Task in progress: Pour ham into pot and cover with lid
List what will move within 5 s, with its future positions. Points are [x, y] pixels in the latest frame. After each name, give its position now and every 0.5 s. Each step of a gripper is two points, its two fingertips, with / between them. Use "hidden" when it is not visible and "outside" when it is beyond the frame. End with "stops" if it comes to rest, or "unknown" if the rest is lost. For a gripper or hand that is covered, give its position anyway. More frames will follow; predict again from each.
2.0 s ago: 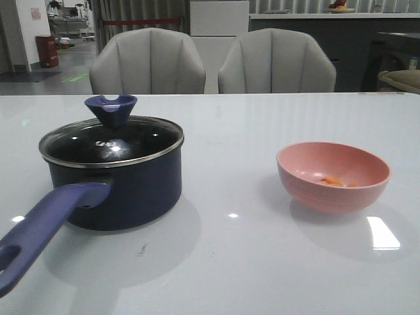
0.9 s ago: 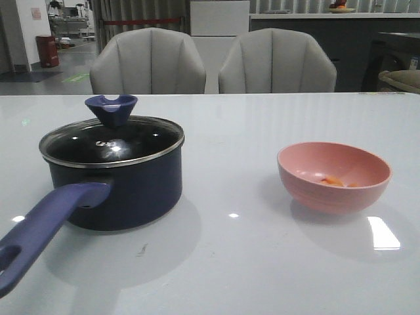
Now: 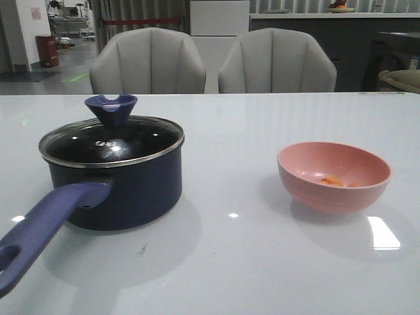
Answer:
glass lid with blue knob: [112, 136] [112, 136] [112, 136] [112, 136] [112, 136] [112, 136] [112, 136] [112, 136] [112, 136] [110, 131] [58, 99]
left gripper: outside outside outside outside outside [79, 79]/[145, 81] [88, 93]/[154, 96] [82, 103]/[149, 107] [83, 114]/[149, 115] [82, 110]/[143, 111] [77, 100]/[138, 101]

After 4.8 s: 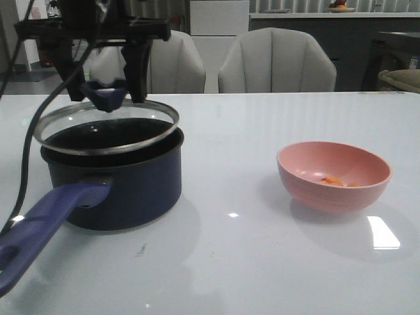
glass lid with blue knob: [106, 122] [1, 71] [0, 141] [0, 185] [0, 196] stops

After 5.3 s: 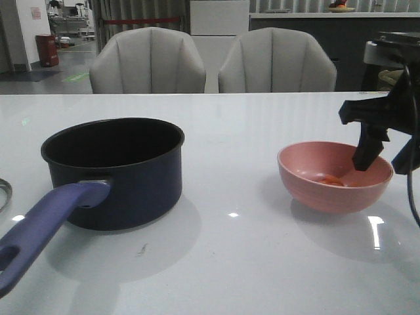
pink bowl: [334, 177] [326, 171] [288, 108] [167, 44] [115, 37] [110, 64] [105, 66] [97, 48] [125, 27] [231, 48] [314, 99]
orange ham slices: [337, 185] [328, 179] [292, 119] [168, 62] [121, 66] [121, 114] hidden hidden hidden hidden hidden
right gripper: [359, 169]/[398, 172] [355, 176]/[372, 181] [318, 108]/[337, 113] [205, 35]/[223, 43] [137, 30]/[152, 39] [121, 83]/[133, 93] [117, 98]/[128, 108] [106, 69]/[118, 79] [141, 18]/[156, 28] [265, 47]/[283, 53] [339, 87]/[362, 91]

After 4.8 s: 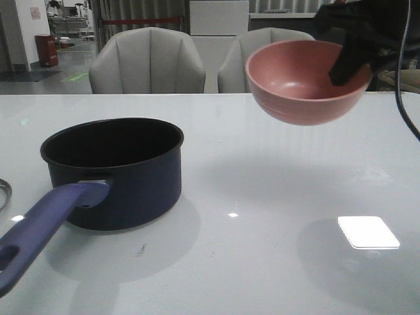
pink bowl: [308, 82] [321, 125] [334, 169] [337, 177] stops
right gripper: [335, 83]/[354, 88] [345, 93]/[375, 96] [356, 103]/[395, 105] outside outside outside outside outside outside outside outside

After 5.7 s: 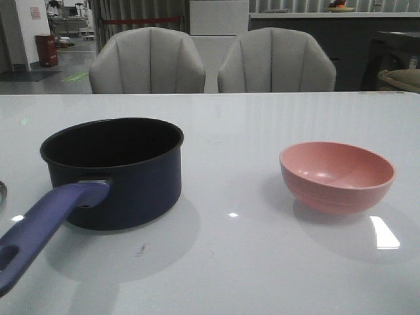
glass lid with blue knob: [0, 194] [0, 157] [0, 96] [76, 82] [109, 119] [114, 118] [115, 120] [107, 129] [109, 132] [111, 134] [113, 135]
left gripper: outside outside outside [63, 56]/[115, 61] [86, 97]/[133, 103] [90, 97]/[137, 102] [94, 98]/[140, 105] [86, 104]/[132, 113] [87, 105]/[136, 114] [87, 103]/[140, 113] [85, 83]/[141, 92]

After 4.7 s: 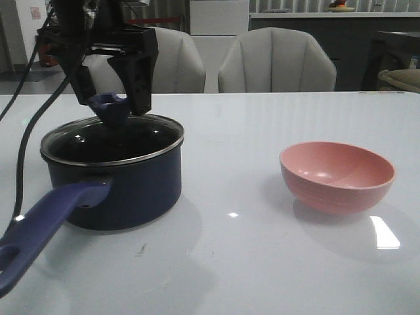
left gripper: [87, 103]/[141, 113] [83, 71]/[141, 79] outside outside outside outside outside outside outside outside outside

